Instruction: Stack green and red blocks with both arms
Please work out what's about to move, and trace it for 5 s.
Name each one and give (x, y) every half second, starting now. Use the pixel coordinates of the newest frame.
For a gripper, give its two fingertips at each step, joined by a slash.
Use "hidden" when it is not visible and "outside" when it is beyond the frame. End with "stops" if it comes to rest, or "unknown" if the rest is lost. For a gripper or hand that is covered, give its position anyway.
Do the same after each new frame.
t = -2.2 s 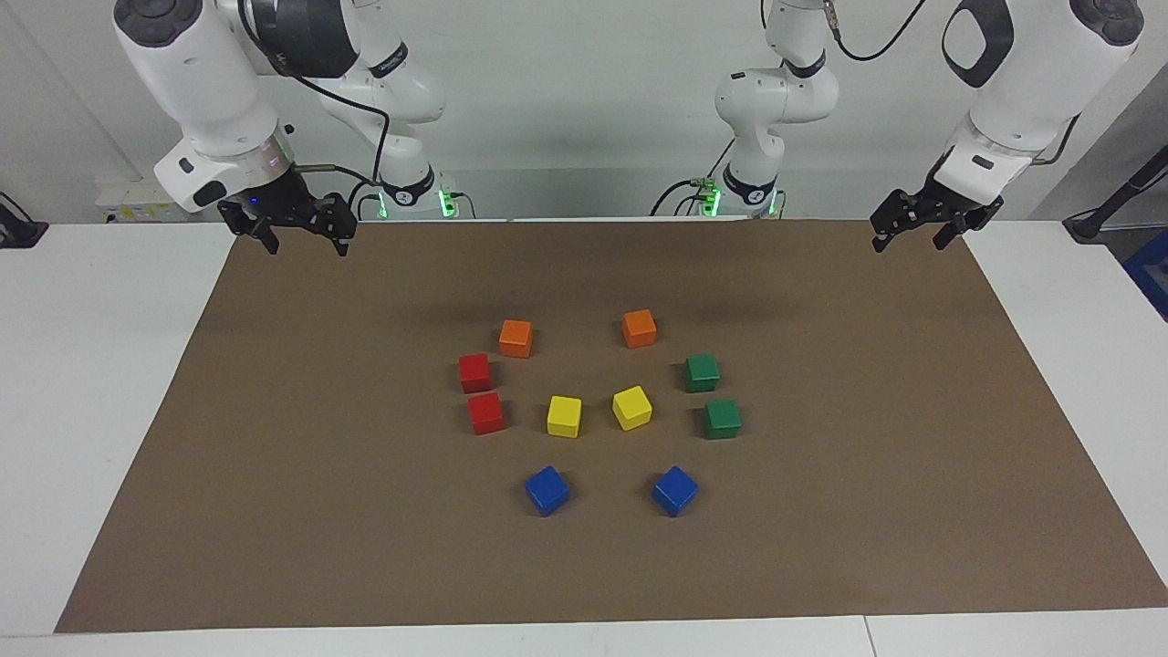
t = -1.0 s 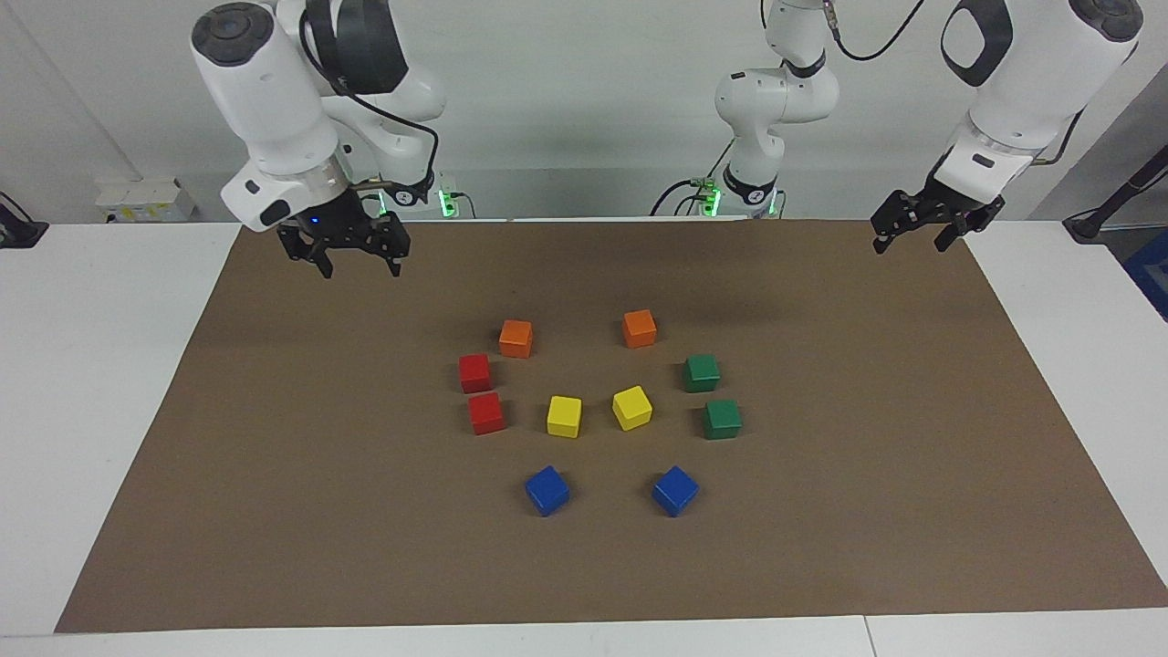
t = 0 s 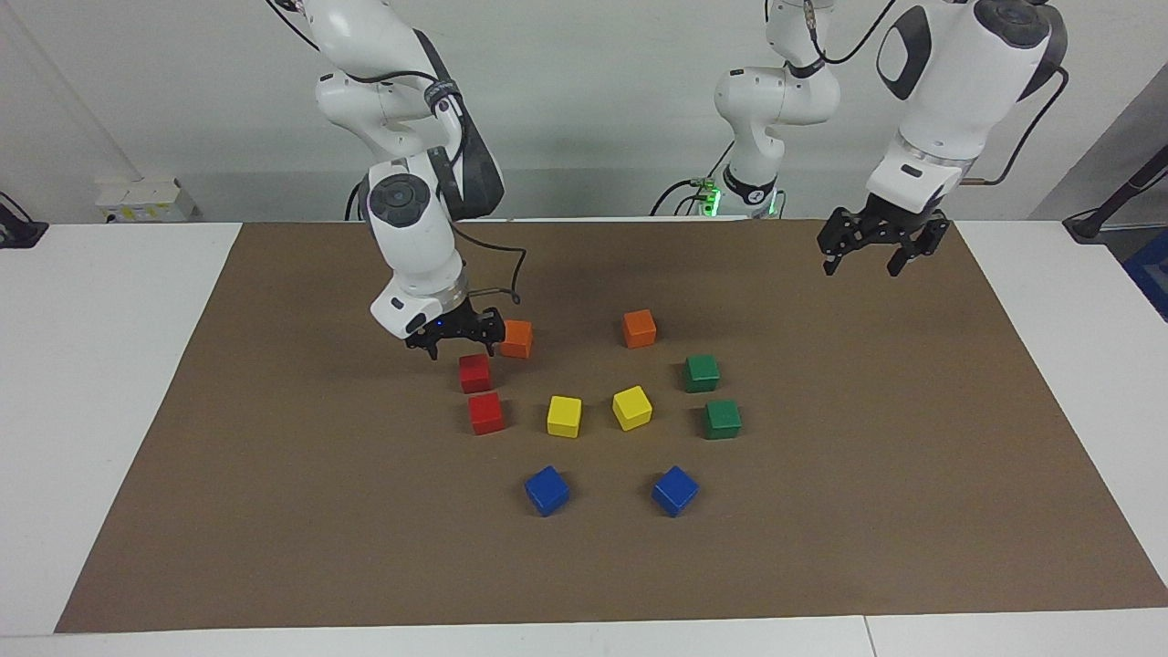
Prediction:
red block: (474, 372) (474, 372) (474, 372) (466, 375) (398, 388) (326, 406) (319, 413) (324, 412) stops
green block: (701, 372) (701, 372) (701, 372) (701, 372) (701, 372) (701, 372) (700, 373) (711, 367) (802, 342) (898, 321) (890, 335)
robot's left gripper: (839, 269)/(898, 269) (740, 307)/(795, 305) (695, 350)/(747, 350) (687, 359)/(737, 359) (677, 368)/(724, 367) (674, 376)/(721, 375) (677, 379)/(715, 379) (681, 377)/(708, 377) (772, 338)/(801, 335) (886, 322)/(915, 322) (866, 341)/(893, 341)
robot's right gripper: (436, 356)/(489, 353) (442, 355)/(493, 352) (443, 368)/(493, 364) (448, 374)/(491, 371) (382, 387)/(413, 385) (307, 406)/(338, 403) (303, 413)/(333, 409) (310, 411)/(341, 407) (294, 404)/(347, 397) (353, 372)/(413, 365) (427, 390)/(484, 382)

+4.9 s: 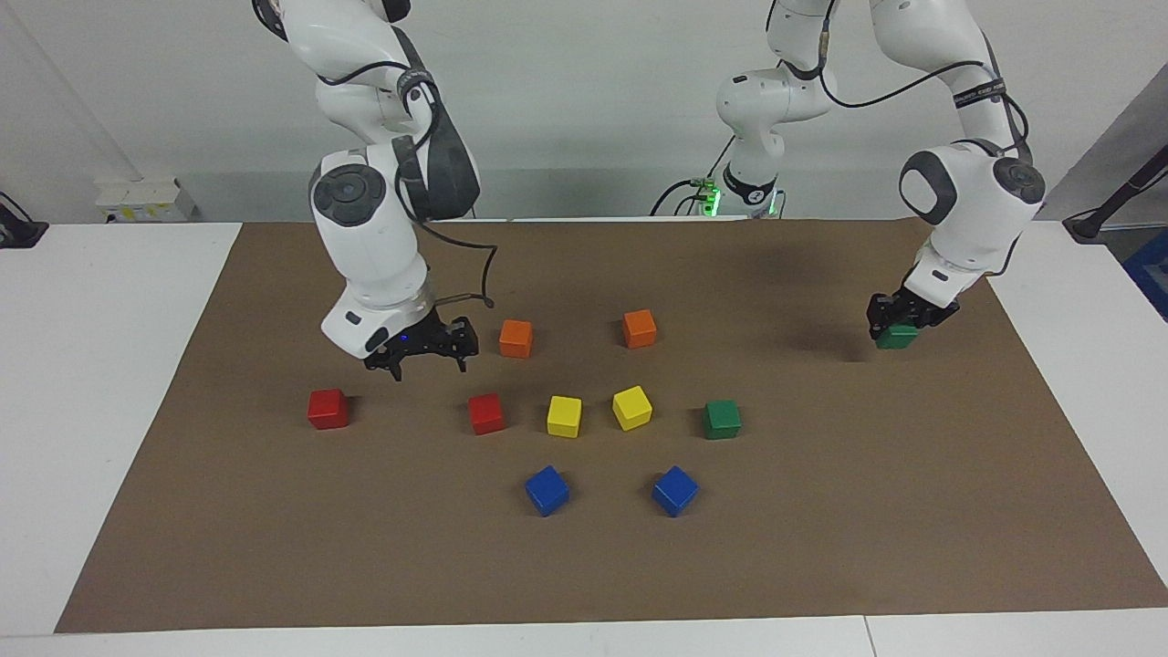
red block: (485, 412) (485, 412) (485, 412) (485, 412) (485, 413) (476, 411) (399, 388) (292, 366) (301, 380) (307, 387) (313, 391)
green block: (721, 420) (721, 420) (721, 420) (721, 420) (721, 420) (721, 420) (721, 420) (721, 420) (721, 420) (725, 418) (767, 396)
robot's left gripper: (871, 338)/(897, 338) (863, 348)/(889, 348) (864, 350)/(889, 349) (862, 350)/(894, 350) (889, 331)/(941, 336) (781, 355)/(836, 357) (706, 385)/(758, 387) (692, 406)/(742, 409) (693, 419)/(743, 421) (700, 422)/(735, 422) (737, 409)/(766, 408)
robot's right gripper: (415, 383)/(474, 374) (442, 398)/(498, 392) (453, 407)/(507, 400) (451, 411)/(504, 404) (455, 414)/(506, 409) (460, 409)/(490, 407) (355, 357)/(389, 355) (268, 369)/(303, 365) (284, 379)/(318, 376) (290, 385)/(323, 381) (295, 388)/(328, 384)

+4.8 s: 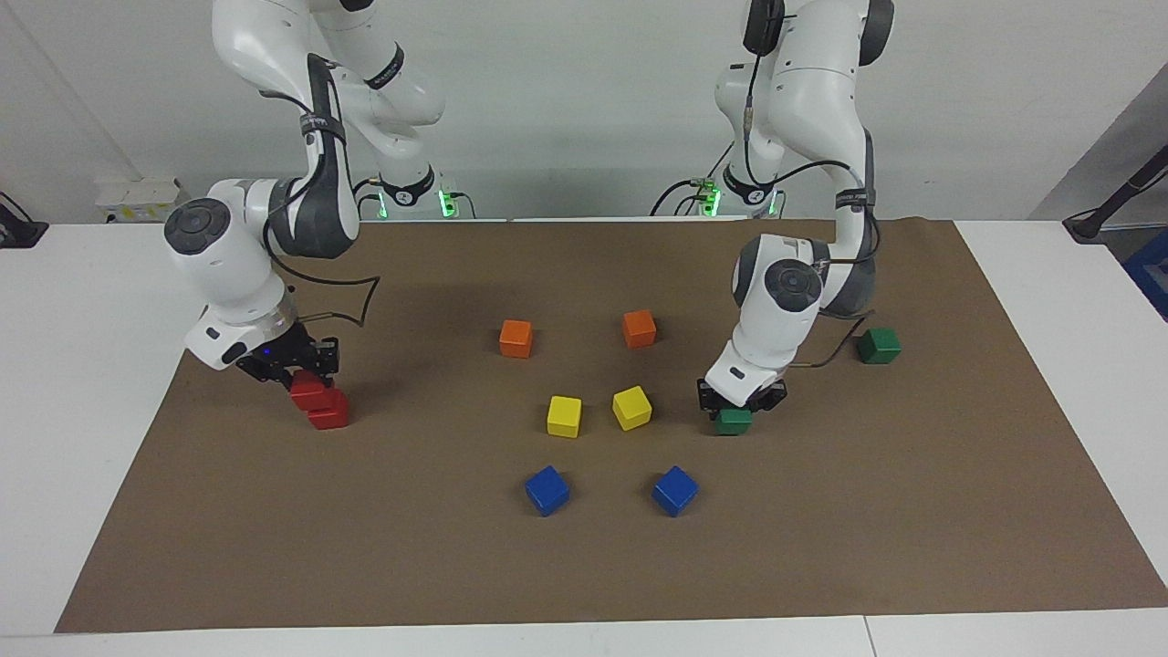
green block: (732, 416) (822, 367) (885, 338) (912, 326) (901, 329) stops
robot's left gripper: (711, 419)/(739, 419) (809, 361)/(840, 359) (896, 319)/(925, 319) (880, 330)/(907, 329) (881, 334)/(906, 331) (878, 337)/(903, 334) (877, 338)/(902, 335) (874, 337)/(899, 334) (874, 337)/(899, 335) (867, 334)/(912, 332) (889, 328)/(938, 328)
robot's right gripper: (293, 387)/(326, 383) (295, 389)/(328, 385) (296, 391)/(328, 387) (303, 391)/(336, 387) (307, 393)/(339, 388) (302, 392)/(335, 388) (302, 392)/(334, 388) (302, 392)/(334, 388) (290, 392)/(341, 386) (287, 391)/(343, 384) (298, 346)/(356, 340)

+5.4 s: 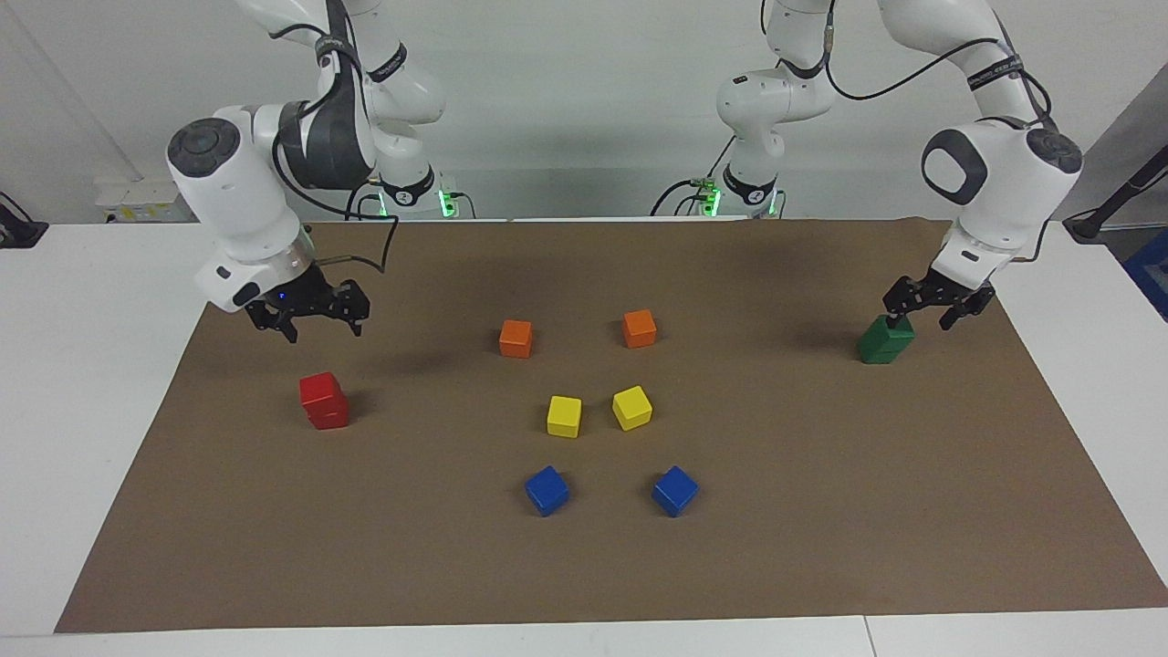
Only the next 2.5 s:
robot's left gripper: (916, 308)/(969, 309) (911, 286)/(966, 283) (914, 283)/(970, 280) (910, 279)/(966, 276) (896, 257)/(953, 256) (898, 258)/(954, 257)
robot's right gripper: (289, 285)/(351, 280) (277, 252)/(342, 247) stops

